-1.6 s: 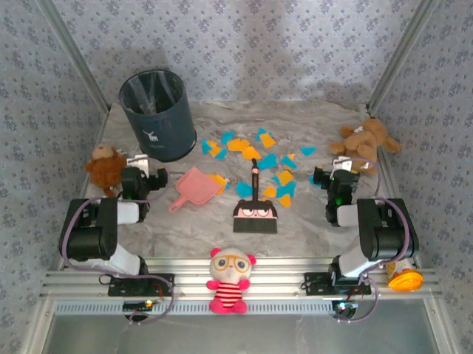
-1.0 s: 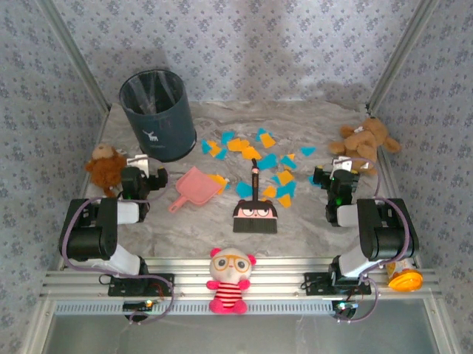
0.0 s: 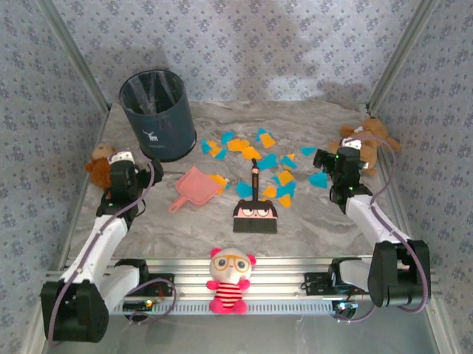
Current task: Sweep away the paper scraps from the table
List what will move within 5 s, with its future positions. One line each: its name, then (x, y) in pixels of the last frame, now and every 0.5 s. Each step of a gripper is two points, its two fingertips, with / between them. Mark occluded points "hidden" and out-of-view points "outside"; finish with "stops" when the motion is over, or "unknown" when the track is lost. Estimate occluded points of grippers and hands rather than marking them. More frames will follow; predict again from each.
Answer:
black cartoon-face hand brush: (255, 209) (255, 209) (255, 209) (255, 209) (255, 209) (255, 209) (255, 209) (252, 205) (250, 200) (250, 194) (251, 193)
robot's left gripper: (128, 173)/(153, 163) (166, 187)/(190, 180) (212, 181)/(232, 181) (243, 184)/(255, 185) (249, 191)/(259, 192) (251, 193)/(260, 194) (252, 194)/(258, 195) (254, 192)/(258, 193) (258, 179)/(262, 181) (263, 178)/(265, 181) (265, 178)/(268, 181)
robot's right gripper: (323, 152)/(349, 160) (295, 166)/(321, 171) (292, 170)/(318, 174) (298, 175)/(324, 179) (301, 178)/(328, 182) (302, 178)/(329, 182) (303, 179)/(330, 184) (305, 179)/(331, 184) (306, 175)/(329, 183) (295, 164)/(311, 172) (285, 159)/(294, 165)

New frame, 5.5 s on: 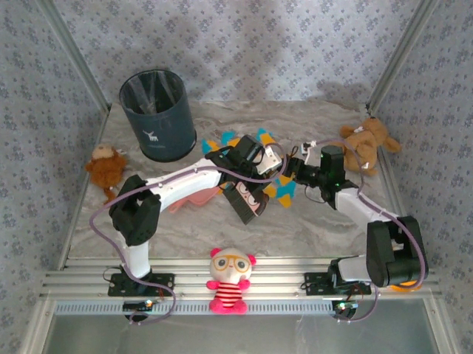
black cartoon-face hand brush: (251, 194) (251, 194) (251, 193) (255, 192) (268, 182) (278, 179) (282, 180) (284, 180) (285, 179) (286, 179) (290, 181)
pink dustpan: (196, 187) (196, 187) (196, 187) (196, 187) (196, 187) (196, 187) (196, 187) (196, 188) (196, 188) (202, 182) (228, 183)
robot's left gripper: (266, 178)/(268, 181) (266, 179)/(269, 183) (265, 178)/(268, 182) (259, 174)/(264, 183) (224, 164)/(234, 176) (192, 173)/(202, 185) (171, 191)/(182, 203) (171, 199)/(182, 208) (175, 206)/(181, 210) (177, 199)/(182, 204) (203, 193)/(206, 198)
robot's right gripper: (274, 164)/(281, 168) (267, 164)/(273, 167) (266, 166)/(269, 168) (269, 162)/(273, 164) (284, 156)/(288, 159) (295, 154)/(299, 157) (300, 155)/(304, 157) (301, 155)/(305, 158) (303, 154)/(307, 157) (304, 154)/(308, 157) (309, 155)/(313, 158)

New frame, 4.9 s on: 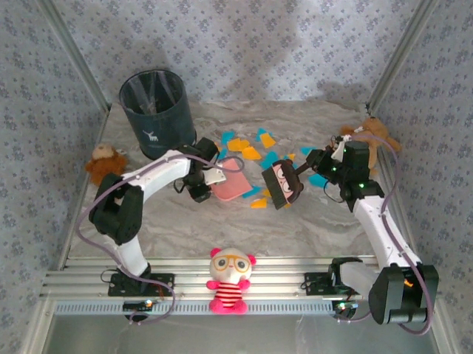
black cartoon-face hand brush: (289, 180) (292, 183) (293, 184) (293, 184) (292, 184) (289, 184) (288, 186) (287, 188) (286, 191) (300, 189) (315, 187)
pink dustpan: (225, 181) (237, 188) (239, 189) (239, 189) (239, 189) (234, 188) (232, 191) (229, 196) (227, 201) (230, 202) (233, 203)
blue paper scrap: (248, 190) hidden hidden hidden hidden (250, 190) (255, 191) (261, 193) (268, 195) stops
orange paper scrap: (269, 192) (269, 192) (269, 192) (269, 192) (269, 192) (269, 192) hidden hidden hidden hidden (282, 192)
orange paper scrap: (285, 201) hidden hidden hidden hidden hidden hidden hidden (293, 201) stops
orange paper scrap: (259, 203) (259, 203) (259, 203) (259, 203) (259, 203) (259, 203) (264, 204) (270, 206) (276, 208) stops
robot's left gripper: (199, 193)/(202, 198) (212, 194)/(214, 200) (214, 195)/(217, 205) (216, 196)/(219, 204) (216, 198)/(218, 202) (210, 193)/(212, 199) (194, 198)/(195, 204) (196, 203)/(197, 209) (199, 204)/(200, 210) (203, 202)/(203, 208) (206, 201)/(206, 207)
robot's right gripper: (308, 155)/(312, 158) (312, 159)/(316, 162) (312, 159)/(316, 162) (312, 159)/(316, 162) (312, 159)/(316, 162) (309, 160)/(313, 163) (287, 157)/(291, 159) (283, 160)/(287, 162) (300, 166)/(305, 169) (301, 162)/(306, 164) (325, 162)/(331, 164)

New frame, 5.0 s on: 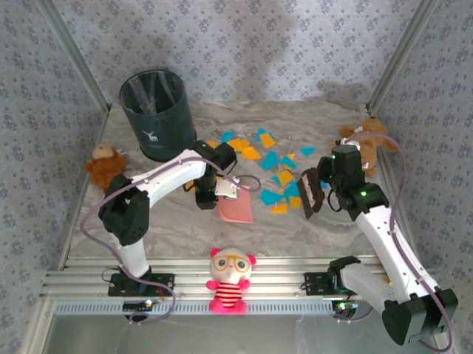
black cartoon-face hand brush: (315, 187) (323, 190) (319, 190) (310, 190) (299, 189) (287, 187) (280, 187) (285, 185) (288, 187) (279, 188) (272, 189)
pink dustpan: (233, 203) (237, 203) (240, 203) stops
blue paper scrap: (271, 197) (271, 197) (271, 197) (268, 198) (262, 201) (258, 202) (255, 201) (254, 201) (253, 201) (251, 200) (247, 199)
blue paper scrap: (292, 190) (292, 190) (292, 190) (287, 191) (276, 193) (267, 193) (263, 192) (263, 193) (263, 193) (260, 192) (255, 193)
orange paper scrap: (282, 192) (282, 192) (282, 192) (282, 192) hidden hidden hidden (263, 198) (263, 198) (261, 196) hidden
orange paper scrap: (295, 202) (295, 202) (295, 202) (291, 202) (282, 203) (273, 203) (267, 204) (267, 206) (267, 206) (264, 205) (259, 204)
orange paper scrap: (279, 209) (279, 209) (279, 209) (278, 210) (275, 213) (271, 216) (269, 216) (269, 215) (269, 215) (267, 215) (262, 215)
orange paper scrap: (285, 177) (285, 177) (285, 177) (283, 176) (278, 175) (271, 173) stops
robot's left gripper: (206, 201)/(206, 207) (211, 200)/(212, 206) (215, 201)/(216, 207) stops
robot's right gripper: (324, 162)/(331, 164) (329, 167)/(336, 169) (322, 168)/(329, 169) (314, 168)/(321, 169) (302, 168)/(308, 169) (292, 166)/(299, 167) (285, 164)/(291, 165) (290, 161)/(296, 163) (290, 167)/(297, 167) (283, 167)/(289, 168) (279, 168)/(285, 169)

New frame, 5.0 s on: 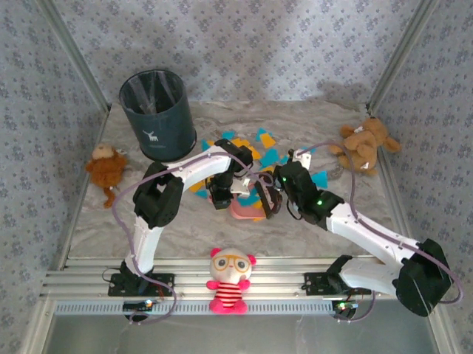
black cartoon-face hand brush: (271, 189) (274, 186) (280, 185) (281, 188) (278, 189) (274, 190) (272, 190) (273, 189) (268, 190) (268, 188) (282, 184)
pink dustpan: (243, 201) (242, 198) (240, 197) (236, 202) (230, 210) (233, 209) (238, 205) (239, 204) (240, 203) (242, 200) (241, 195)
blue paper scrap: (247, 199) (245, 197) (243, 197) (239, 202) (236, 209) (234, 208) (235, 204) (236, 202) (236, 202) (238, 200) (237, 196)
blue paper scrap: (254, 193) (252, 190) (251, 190) (249, 196) (245, 205) (244, 206) (245, 202) (245, 201) (245, 199) (246, 197) (246, 192)
orange paper scrap: hidden hidden (252, 203) (249, 209) (245, 216) (239, 216) (238, 211) (239, 210) (238, 210) (241, 208) (241, 204)
orange paper scrap: (259, 204) (256, 203) (254, 203) (251, 209) (246, 216) (244, 217) (247, 212) (248, 210) (247, 210) (248, 208) (248, 203)
orange paper scrap: (262, 215) (261, 211) (260, 208) (260, 208) (259, 209) (253, 210) (252, 208) (253, 207) (251, 207) (251, 205) (252, 200)
robot's left gripper: (216, 203)/(218, 208) (216, 199)/(217, 205) (213, 200)/(215, 206) (207, 208)/(208, 213) (201, 214)/(202, 219) (204, 213)/(206, 218) (210, 207)/(212, 213) (211, 208)/(212, 213) (213, 207)/(215, 212) (216, 205)/(218, 210) (216, 204)/(219, 209)
robot's right gripper: (279, 168)/(285, 169) (284, 164)/(289, 165) (290, 165)/(296, 166) (291, 169)/(297, 170) (288, 169)/(294, 170) (281, 170)/(287, 171) (281, 170)/(287, 171) (282, 168)/(288, 169) (272, 168)/(278, 168) (275, 165)/(281, 166) (291, 164)/(298, 165)

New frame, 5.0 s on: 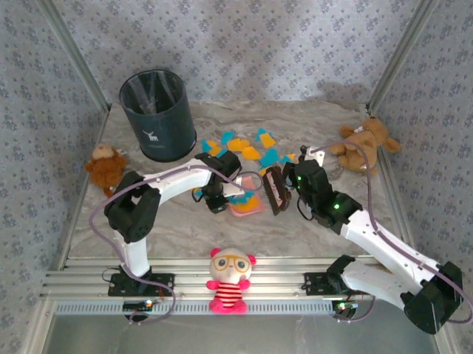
black cartoon-face hand brush: (281, 184) (296, 184) stops
pink dustpan: (241, 197) (244, 175) (232, 140) (215, 108) (185, 87) (171, 78) (168, 70) (167, 68) (167, 69) (164, 70) (160, 69)
blue paper scrap: (236, 198) (239, 177) (227, 145) (211, 115) (181, 95) (165, 87) (161, 78) (162, 73) hidden hidden hidden
blue paper scrap: (245, 194) (248, 170) (234, 136) (215, 104) (182, 83) (163, 79) (159, 74) hidden hidden hidden hidden
orange paper scrap: (241, 205) (246, 184) (235, 149) (219, 117) (190, 93) (174, 83) hidden hidden hidden hidden hidden
orange paper scrap: (248, 204) (253, 180) (240, 144) (224, 110) (193, 86) (172, 77) (166, 70) hidden hidden hidden hidden
orange paper scrap: (252, 201) (256, 176) (243, 139) (226, 104) (192, 80) (170, 72) (162, 68) (158, 70) hidden hidden hidden
robot's left gripper: (216, 204)/(218, 209) (218, 189)/(222, 194) (214, 163)/(219, 166) (203, 137)/(209, 139) (183, 119)/(189, 118) (177, 110)/(181, 107) (176, 98)/(179, 93) (177, 92)/(178, 86) (180, 89)/(180, 83) (179, 87)/(178, 81) (176, 84)/(173, 78)
robot's right gripper: (289, 164)/(296, 165) (306, 164)/(313, 165) (306, 164)/(312, 166) (304, 163)/(310, 165) stops

